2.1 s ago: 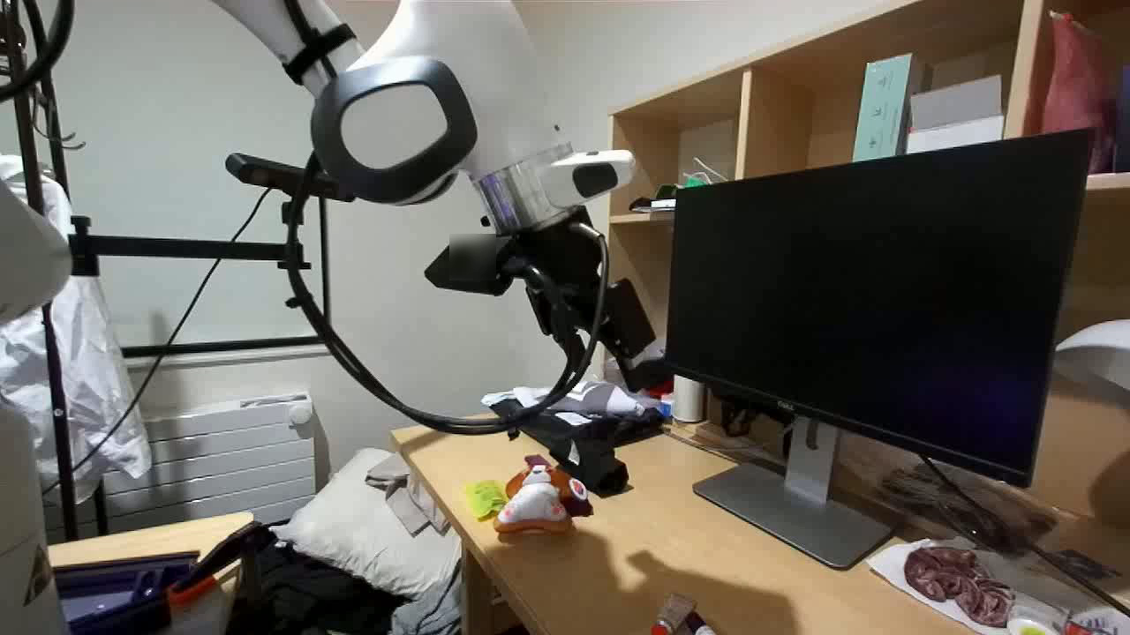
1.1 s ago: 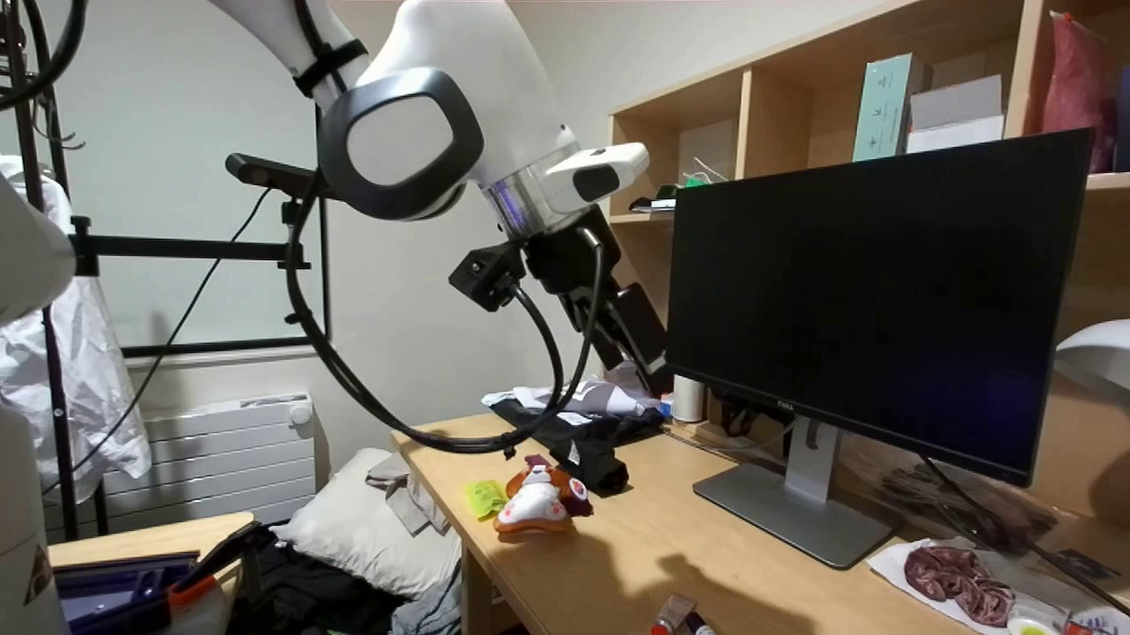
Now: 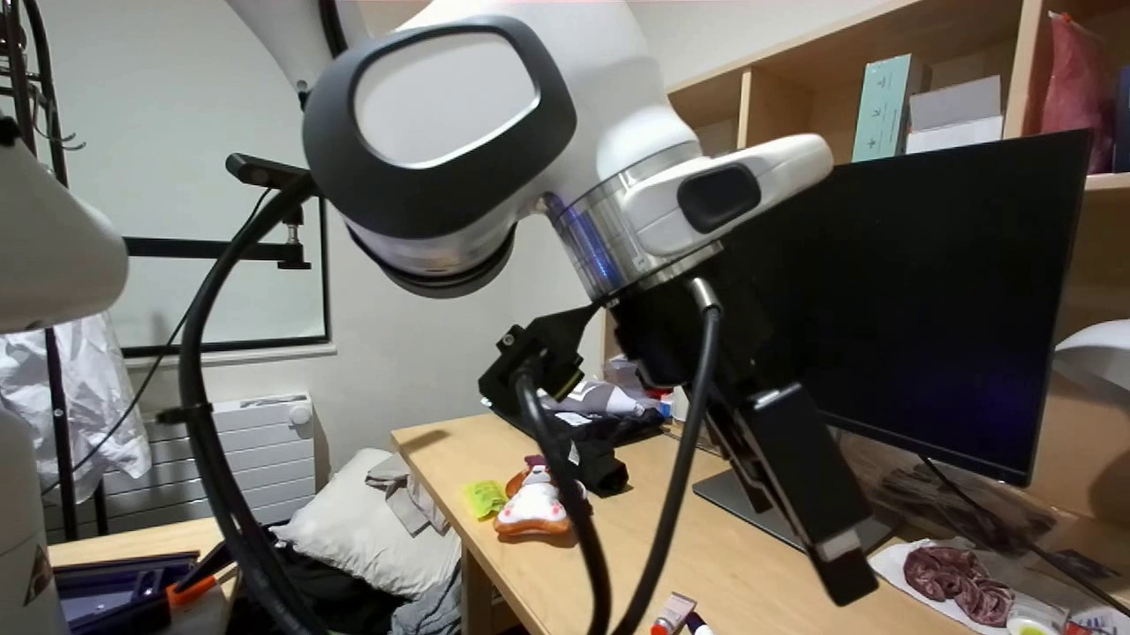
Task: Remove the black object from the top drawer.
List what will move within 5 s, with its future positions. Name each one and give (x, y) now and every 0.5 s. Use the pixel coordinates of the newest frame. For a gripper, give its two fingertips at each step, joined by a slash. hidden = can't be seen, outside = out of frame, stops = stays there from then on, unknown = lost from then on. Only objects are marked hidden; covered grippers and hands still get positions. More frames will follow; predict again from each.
gripper: (852, 590)/(775, 509) outside outside outside outside outside outside outside outside outside outside

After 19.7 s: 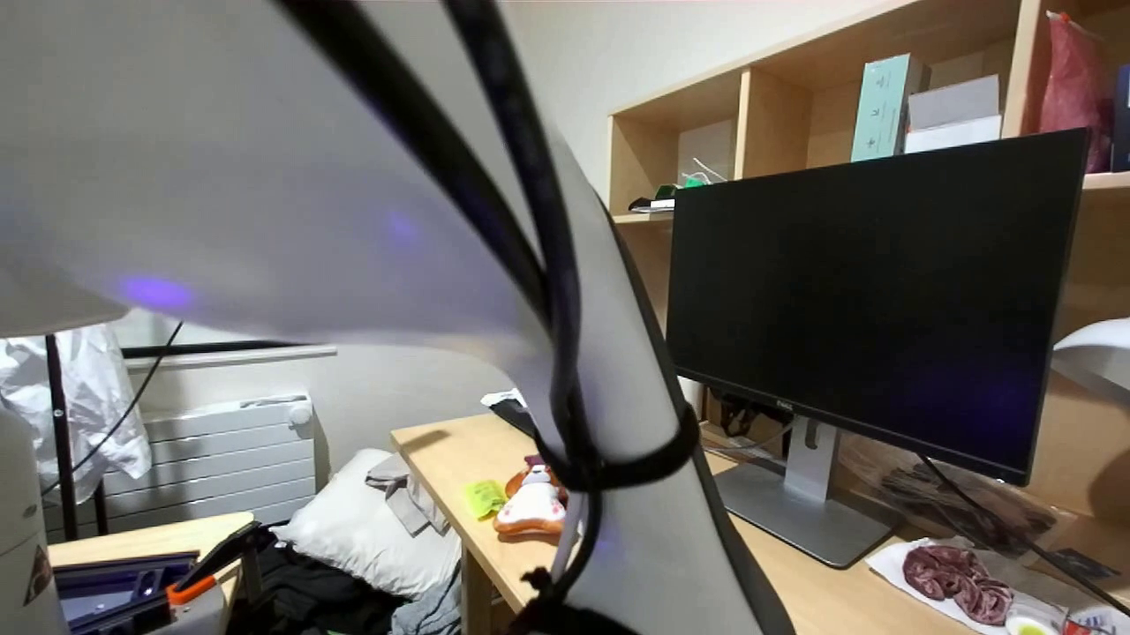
black fabric pouch: hidden hidden (733, 631) (775, 572) (830, 509) (853, 542) (869, 613) (867, 632) hidden hidden hidden
gripper: outside outside outside (775, 573)/(776, 561) (813, 484)/(813, 473) (828, 534)/(829, 523) (854, 619)/(857, 608) outside outside outside outside

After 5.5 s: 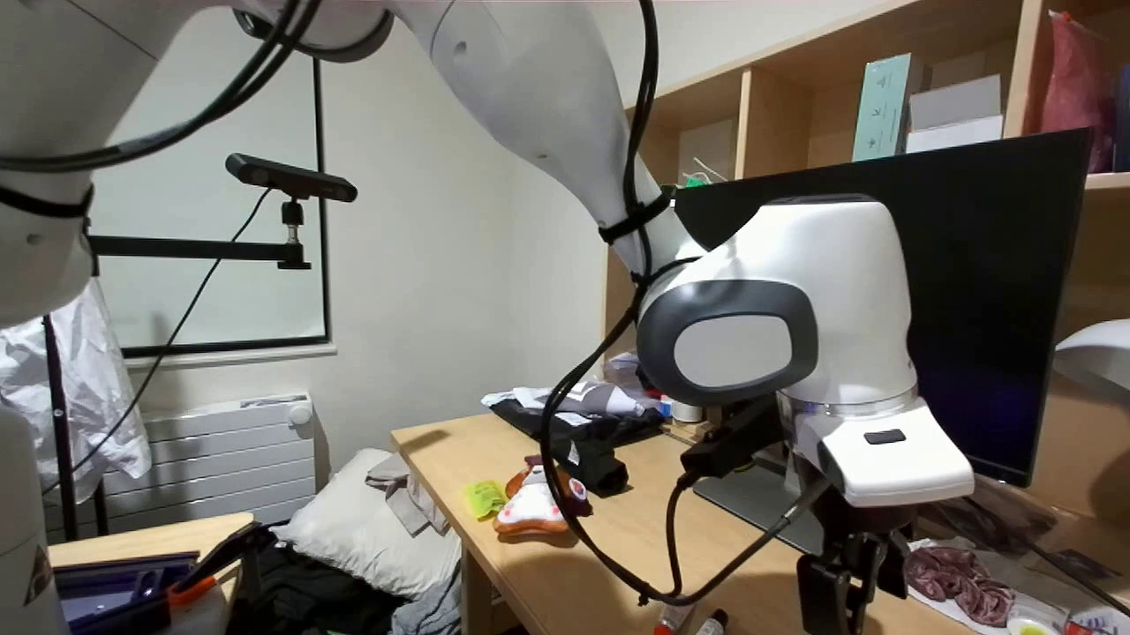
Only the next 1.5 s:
gripper: outside/(892, 600) outside/(842, 582) (609, 584)/(621, 512) (508, 521)/(510, 471)

